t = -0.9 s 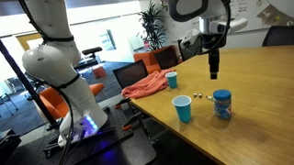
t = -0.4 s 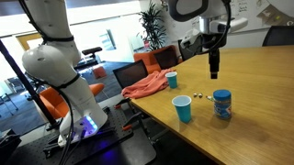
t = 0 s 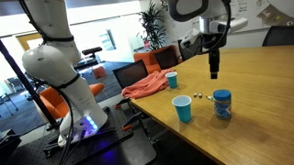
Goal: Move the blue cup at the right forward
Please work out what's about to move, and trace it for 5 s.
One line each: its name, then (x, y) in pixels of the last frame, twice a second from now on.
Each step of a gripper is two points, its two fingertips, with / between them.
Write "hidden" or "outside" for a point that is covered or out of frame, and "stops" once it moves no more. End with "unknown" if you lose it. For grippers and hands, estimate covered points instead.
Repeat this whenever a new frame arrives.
blue plastic cup: (183, 109) (183, 109) (183, 109) (183, 109) (183, 109) (183, 109) (183, 109) (183, 109) (187, 100) (192, 90) (198, 80)
gripper: (215, 78)/(214, 67) (215, 78)/(214, 67) (214, 78)/(213, 68) (203, 86)/(201, 76) (189, 91)/(187, 82) (182, 93)/(180, 84) (183, 98)/(181, 89) (187, 101)/(185, 94) (188, 100)/(188, 98) (191, 93)/(191, 93) (196, 73)/(196, 72)

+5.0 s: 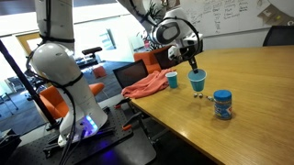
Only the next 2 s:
blue plastic cup: (198, 80) (206, 71) (212, 74) (214, 78) (216, 82)
gripper: (196, 73)/(196, 72) (204, 63)/(204, 63) (210, 67)/(210, 67) (214, 75)/(213, 74) (216, 73)/(212, 71)

